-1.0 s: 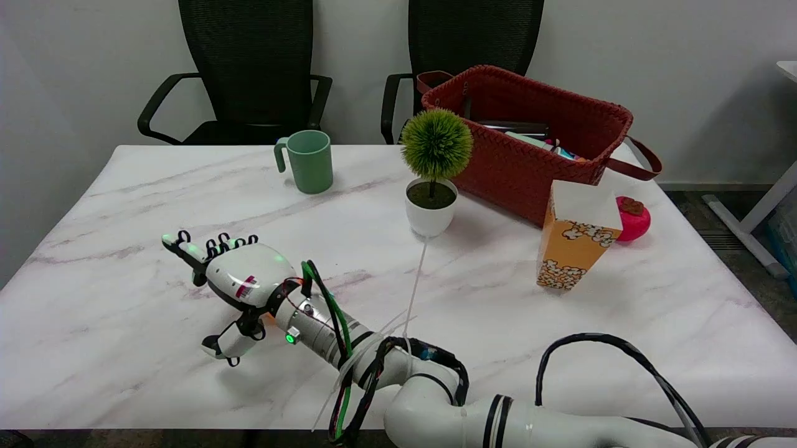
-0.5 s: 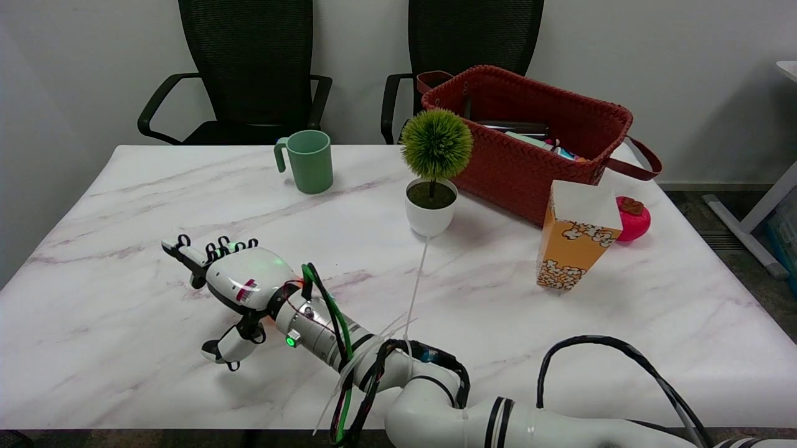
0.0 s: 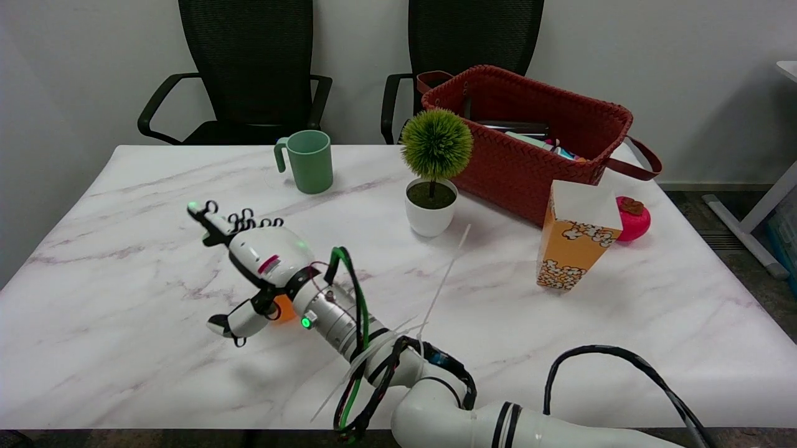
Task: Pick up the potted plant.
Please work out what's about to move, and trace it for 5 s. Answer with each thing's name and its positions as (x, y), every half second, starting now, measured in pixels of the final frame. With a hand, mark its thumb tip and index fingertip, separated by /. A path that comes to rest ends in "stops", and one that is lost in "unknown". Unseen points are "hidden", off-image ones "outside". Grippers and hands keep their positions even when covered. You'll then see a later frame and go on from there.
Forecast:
white five-fingered robot hand: (209, 324)/(189, 207) (243, 286)/(253, 176) (277, 248)/(316, 145) (311, 230)/(366, 142) (339, 226)/(399, 150) (365, 228)/(427, 159) (379, 238)/(450, 173) (389, 245)/(464, 182) (394, 243)/(474, 179) (400, 240)/(483, 177) (403, 236)/(487, 175)

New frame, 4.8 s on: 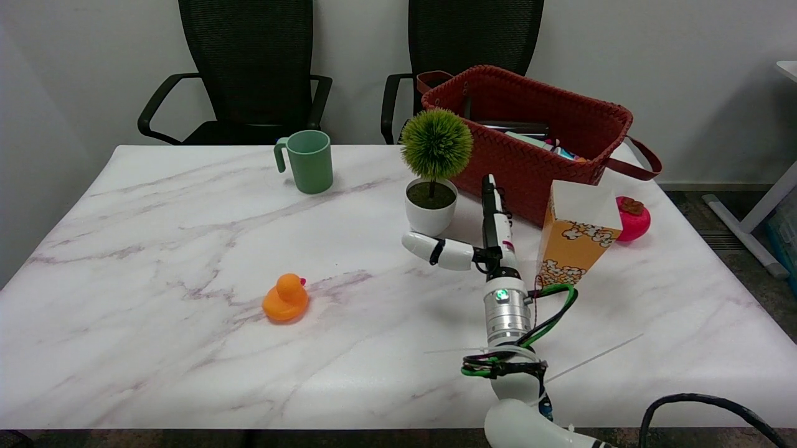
potted plant in white pot: (435, 172) (435, 172) (435, 172) (435, 172) (435, 172) (435, 172) (434, 172) (431, 173) (427, 168) (423, 160) (420, 153)
white five-fingered robot hand: (403, 239)/(488, 175) (402, 232)/(484, 173) (401, 226)/(480, 171) (398, 220)/(476, 168) (394, 216)/(468, 167) (391, 213)/(462, 168) (394, 208)/(459, 169) (394, 205)/(442, 174) (389, 197)/(424, 174) (382, 187)/(411, 168) (379, 180)/(407, 162)

